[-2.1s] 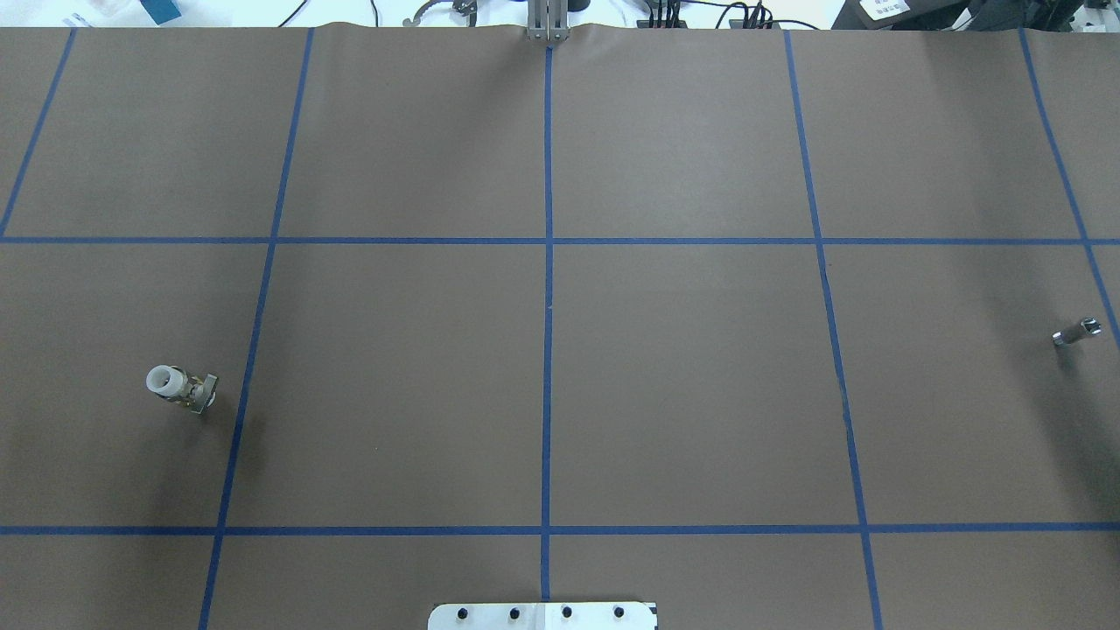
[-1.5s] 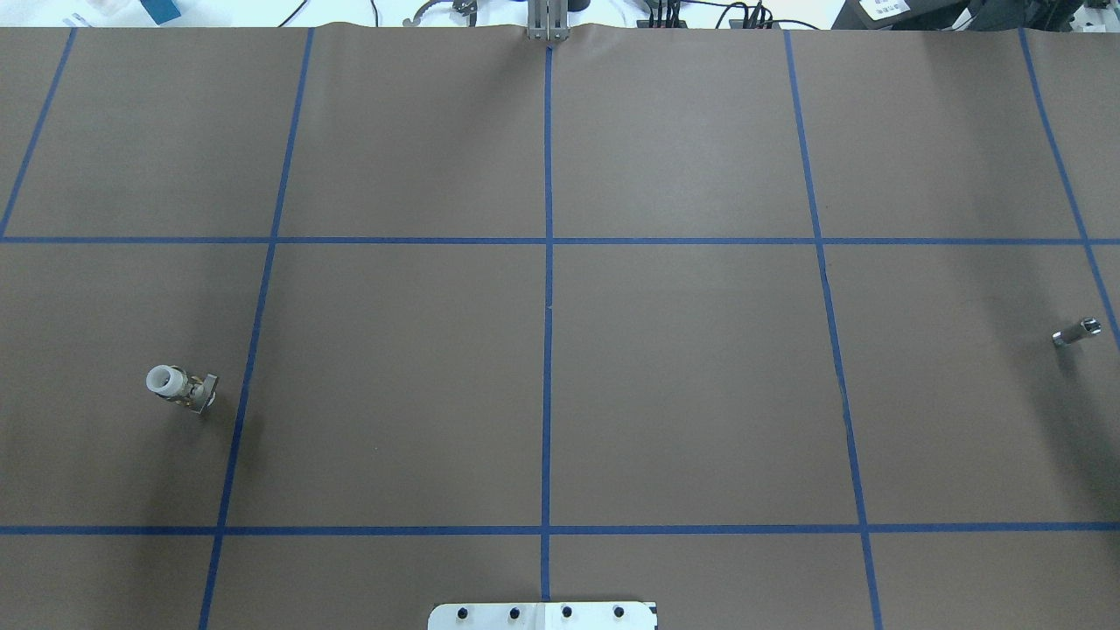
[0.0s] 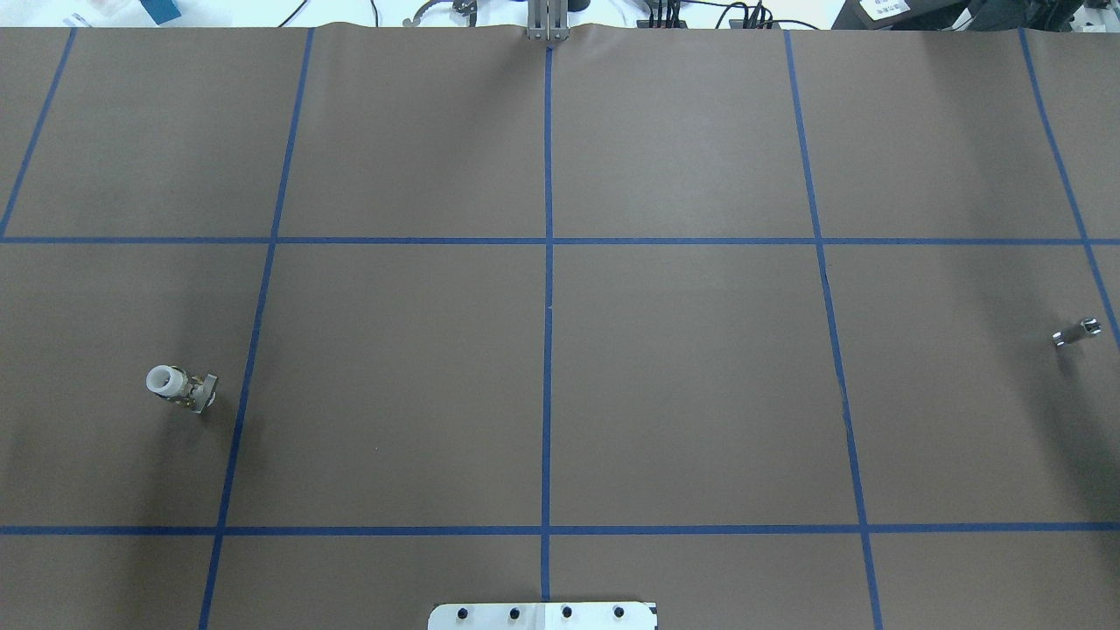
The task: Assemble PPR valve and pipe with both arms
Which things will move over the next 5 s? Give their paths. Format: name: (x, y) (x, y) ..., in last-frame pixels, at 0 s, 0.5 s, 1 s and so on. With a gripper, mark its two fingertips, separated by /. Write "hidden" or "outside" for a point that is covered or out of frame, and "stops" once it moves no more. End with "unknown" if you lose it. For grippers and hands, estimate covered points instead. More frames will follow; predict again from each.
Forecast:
white and brass PPR valve: (182, 389) (182, 389) (182, 389) (182, 389) (182, 389) (182, 389) (182, 389) (229, 373) (287, 355) (344, 337) (473, 290)
robot's left gripper: outside outside outside (27, 314)/(99, 304) (120, 358)/(191, 348) (135, 387)/(204, 377) (139, 389)/(197, 382) (148, 385)/(186, 380) (153, 384)/(181, 380) (272, 335)/(303, 329) (456, 287)/(486, 280)
robot's right gripper: outside (1116, 239)/outside (1113, 241)/outside stops

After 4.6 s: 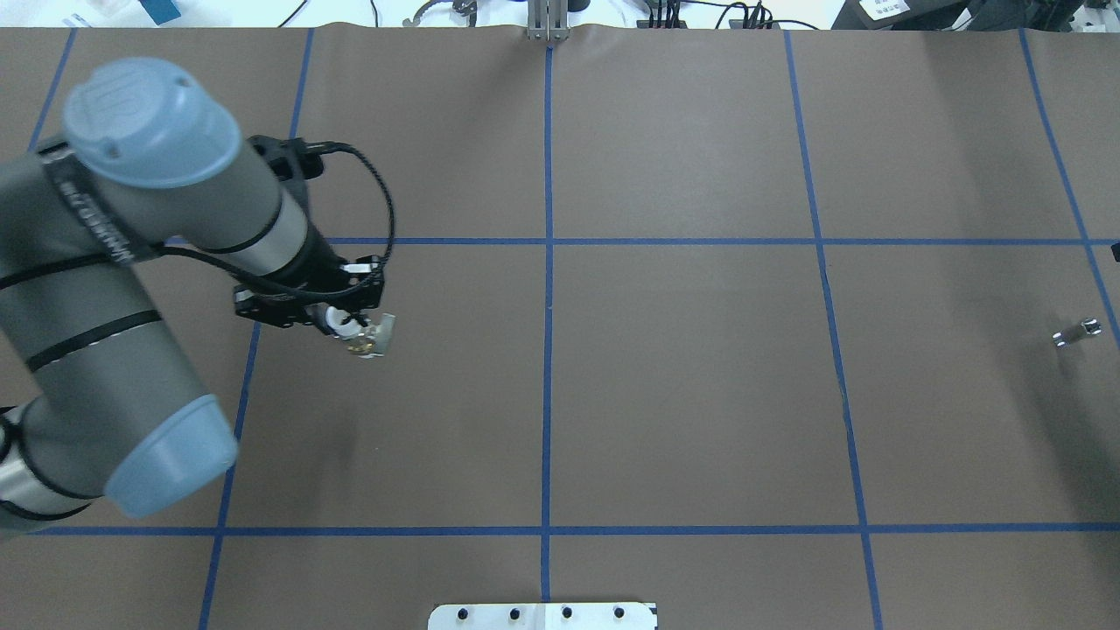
white and brass PPR valve: (359, 333) (513, 275) (540, 265) (549, 261) (554, 260) (553, 262) (551, 264) (551, 268) stops
robot's left gripper: (327, 324)/(357, 317) (495, 267)/(525, 261) (538, 247)/(565, 242) (535, 251)/(560, 247) (536, 252)/(561, 247) (535, 253)/(560, 248) (533, 255)/(558, 250) (534, 259)/(558, 254) (531, 263)/(558, 258) (529, 261)/(569, 254) (479, 255)/(523, 246)
robot's right gripper: (1110, 244)/outside (1107, 246)/outside (1105, 246)/outside (1101, 249)/outside (1097, 250)/outside (1096, 251)/outside (1096, 251)/outside (1096, 251)/outside (1096, 251)/outside (1094, 253)/outside (1082, 269)/outside

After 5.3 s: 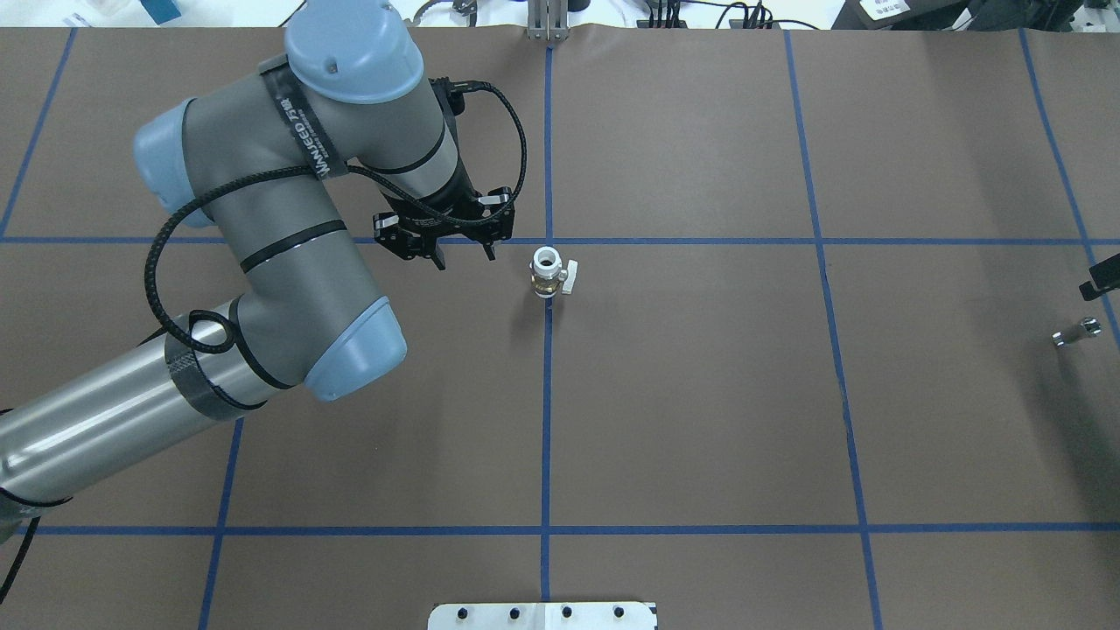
small chrome pipe fitting: (1076, 333) (1076, 333) (1076, 333) (1075, 333) (1069, 330) (1016, 289) (881, 231) (709, 206) (586, 218) (543, 233) (544, 240)
robot's left gripper: (442, 260)/(488, 252) (436, 262)/(483, 253) (435, 262)/(482, 253) (431, 264)/(477, 255) (427, 265)/(473, 256) (410, 269)/(456, 260) (323, 277)/(370, 274) (229, 267)/(277, 270) (161, 263)/(212, 270) (129, 265)/(182, 273) (127, 264)/(181, 273)
robot's right gripper: (1079, 284)/outside (1066, 300)/outside (1056, 319)/(1108, 318) (1062, 324)/(1094, 323) (1064, 321)/(1082, 320) (1025, 279)/(1043, 279) (875, 220)/(893, 225) (698, 200)/(719, 208) (555, 210)/(575, 220) (531, 227)/(551, 236) (532, 232)/(552, 241)

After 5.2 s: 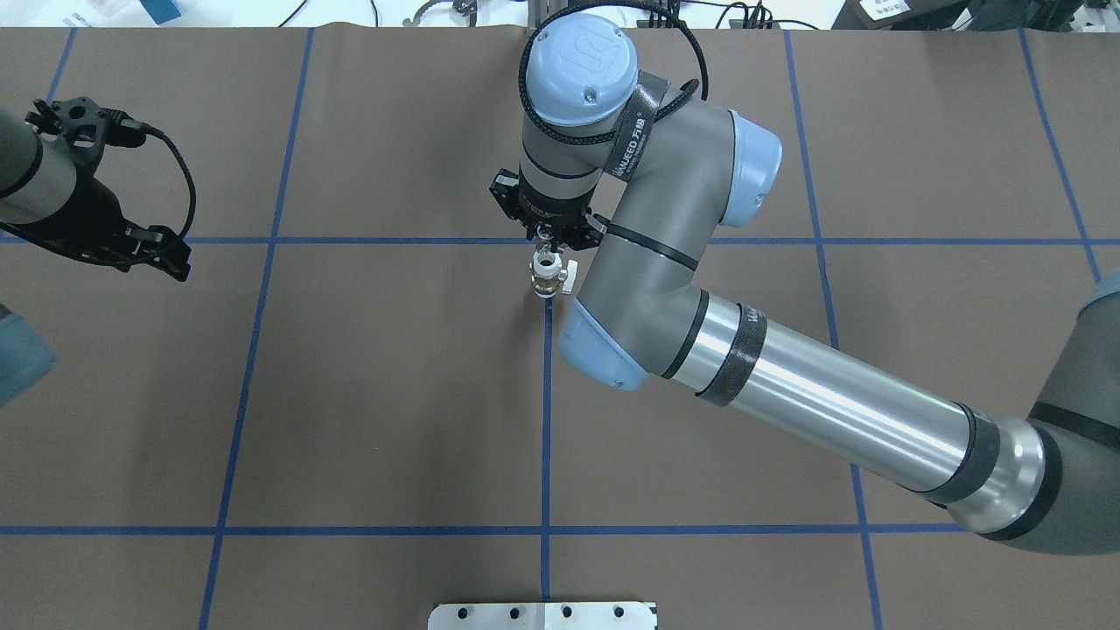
robot's right gripper: (534, 232)/(553, 241) (535, 237)/(555, 246) (537, 239)/(557, 248) (536, 243)/(556, 252) (537, 243)/(557, 252) (537, 243)/(557, 252) (537, 243)/(557, 252) (535, 242)/(559, 253) (533, 239)/(563, 253) (518, 230)/(558, 250) (562, 219)/(627, 252)

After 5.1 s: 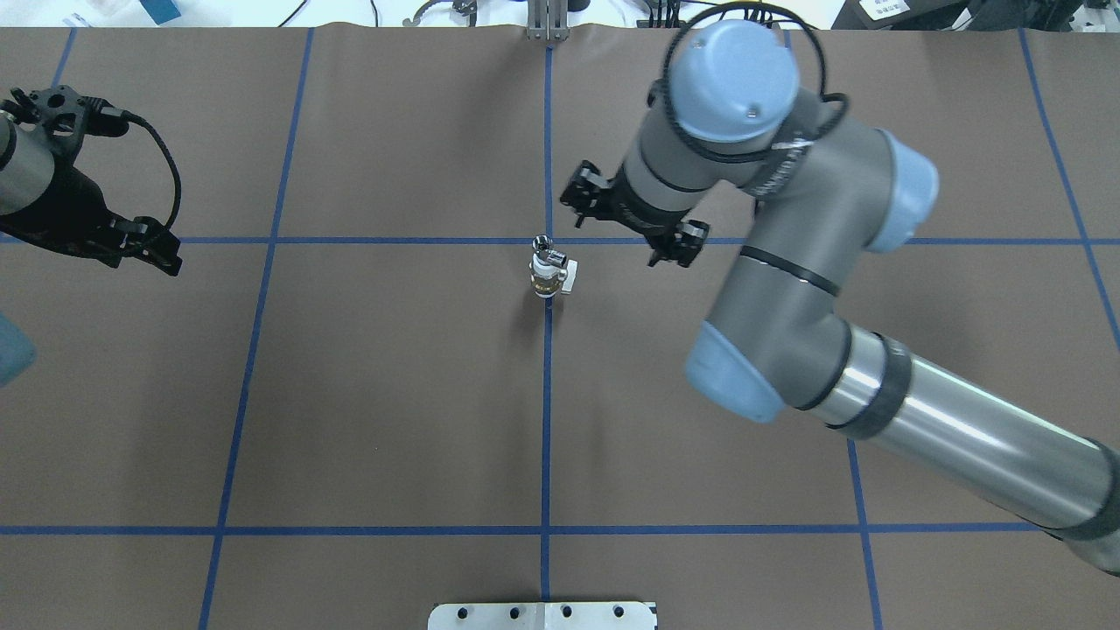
robot's left gripper: (118, 261)/(174, 269) (55, 244)/(112, 252) outside outside outside outside outside outside outside outside outside
robot's right gripper: (578, 220)/(644, 253) (768, 230)/(838, 252) (982, 221)/(1051, 230) (1096, 208)/outside outside outside (1118, 201)/outside outside stops

